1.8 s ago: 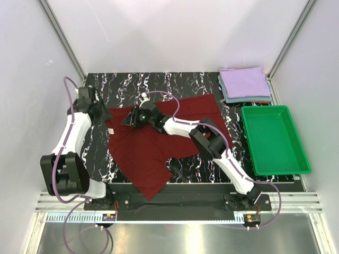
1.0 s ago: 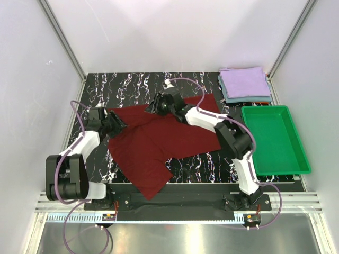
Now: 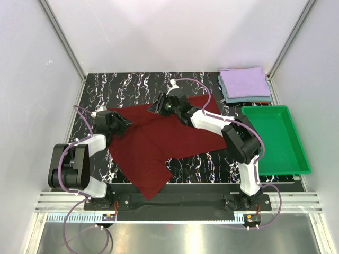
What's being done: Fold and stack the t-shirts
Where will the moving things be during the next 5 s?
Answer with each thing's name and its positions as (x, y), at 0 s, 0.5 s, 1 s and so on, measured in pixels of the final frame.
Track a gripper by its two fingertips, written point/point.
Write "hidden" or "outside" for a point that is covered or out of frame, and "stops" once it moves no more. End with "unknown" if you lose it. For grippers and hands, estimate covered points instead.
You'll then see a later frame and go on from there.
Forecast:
left gripper: (124, 132)/(133, 123) (120, 130)/(128, 120) (122, 135)/(129, 127) (124, 137)/(130, 130) (125, 134)/(130, 128) (126, 132)/(130, 127) (123, 128)/(128, 123) (122, 124)/(126, 120) (123, 123)/(127, 120) (127, 120)/(129, 118) (130, 125)/(132, 122)
right gripper: (148, 110)/(158, 114) (148, 112)/(158, 117) (149, 113)/(158, 118) (149, 114)/(158, 119) (149, 117)/(158, 121) (149, 117)/(158, 121) (146, 122)/(156, 125) (144, 127)/(154, 129) (145, 127)/(154, 130) (144, 132)/(153, 135) (139, 131)/(147, 136)

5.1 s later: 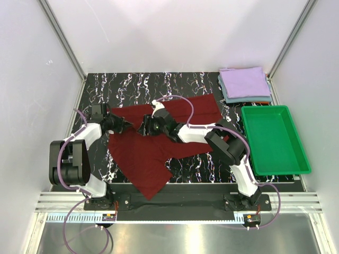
left gripper: (131, 126)/(133, 124) (131, 124)/(133, 122) (131, 124)/(133, 122) (131, 125)/(133, 123) (131, 128)/(133, 124) (130, 131)/(133, 126) (122, 136)/(126, 126) (108, 135)/(115, 125) (102, 125)/(109, 118) (99, 116)/(106, 110) (100, 123)/(107, 116)
right gripper: (137, 131)/(144, 136) (135, 126)/(137, 140) (136, 124)/(140, 137) (134, 126)/(138, 140) (138, 128)/(144, 137) (142, 129)/(150, 135) (151, 130)/(157, 138) (163, 125)/(166, 140) (177, 124)/(178, 138) (182, 126)/(182, 139) (179, 128)/(179, 141)

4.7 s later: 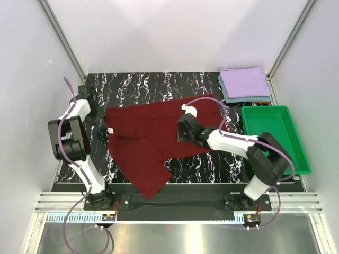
dark red t-shirt: (160, 137) (160, 137) (160, 137) (160, 137) (160, 137) (157, 131) stops
left gripper: (99, 121)/(106, 114) (100, 124)/(108, 118) (102, 128)/(109, 122) (103, 132)/(110, 125) (108, 128)/(113, 123) (108, 112)/(112, 108) (108, 115)/(112, 111) (110, 119)/(114, 115) (110, 122)/(115, 118) stops
right gripper: (179, 128)/(179, 141) (180, 129)/(179, 141) (180, 128)/(180, 140) (181, 127)/(180, 138) (181, 125)/(179, 136) (176, 124)/(174, 133) (159, 120)/(163, 126) (144, 119)/(152, 124) (144, 121)/(150, 125) stops

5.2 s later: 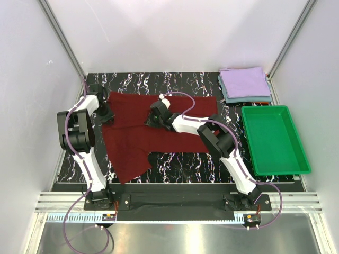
dark red t-shirt: (156, 129) (156, 129) (156, 129) (156, 129) (156, 129) (156, 128) (157, 127) (157, 126) (157, 126) (159, 123) (160, 117)
left gripper: (110, 122)/(114, 117) (99, 134)/(108, 126) (109, 170)/(117, 160) (114, 175)/(121, 166) (117, 174)/(123, 167) (118, 167)/(123, 160) (117, 160)/(122, 153) (117, 154)/(122, 147) (117, 153)/(122, 146) (113, 136)/(118, 130) (108, 116)/(113, 111)
right gripper: (145, 123)/(151, 126) (151, 120)/(160, 125) (172, 137)/(182, 142) (173, 138)/(183, 142) (178, 139)/(188, 143) (199, 139)/(209, 148) (209, 140)/(219, 152) (213, 145)/(222, 156) (214, 148)/(221, 158) (212, 142)/(218, 150) (211, 130)/(217, 137)

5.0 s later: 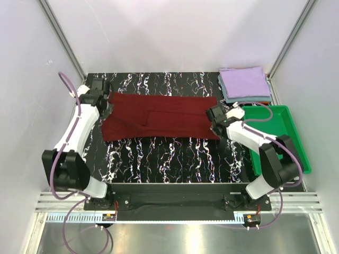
left gripper: (108, 115)/(112, 110) (113, 104)/(118, 99) (112, 102)/(118, 97) (109, 112)/(115, 106) (106, 122)/(112, 116) (102, 132)/(110, 126) (105, 122)/(114, 113) (121, 126)/(131, 117) (128, 127)/(134, 121) (131, 123)/(136, 119) (133, 110)/(137, 106)
right gripper: (211, 129)/(217, 136) (211, 121)/(217, 127) (210, 116)/(215, 121) (208, 119)/(215, 124) (207, 123)/(215, 128) (206, 126)/(215, 132) (205, 124)/(216, 129) (204, 121)/(216, 126) stops

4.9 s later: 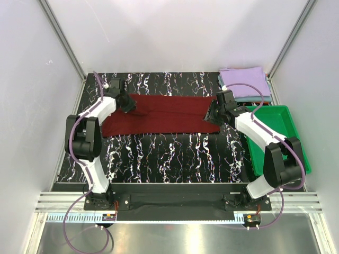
left gripper: (131, 111)/(136, 107) (141, 105)/(145, 103) (145, 102)/(149, 99) (145, 103)/(151, 100) (102, 121)/(111, 115) (101, 132)/(109, 126) (99, 132)/(106, 126) (95, 133)/(103, 126) (94, 114)/(104, 108) (112, 104)/(121, 100) (121, 100)/(130, 97)
right gripper: (204, 120)/(215, 124) (202, 118)/(213, 123) (201, 117)/(212, 121) (201, 115)/(212, 121) (205, 123)/(216, 128) (210, 126)/(219, 131) (213, 130)/(219, 133) (215, 133)/(221, 137) (209, 131)/(219, 136) (175, 110)/(186, 113) (158, 101)/(169, 103)

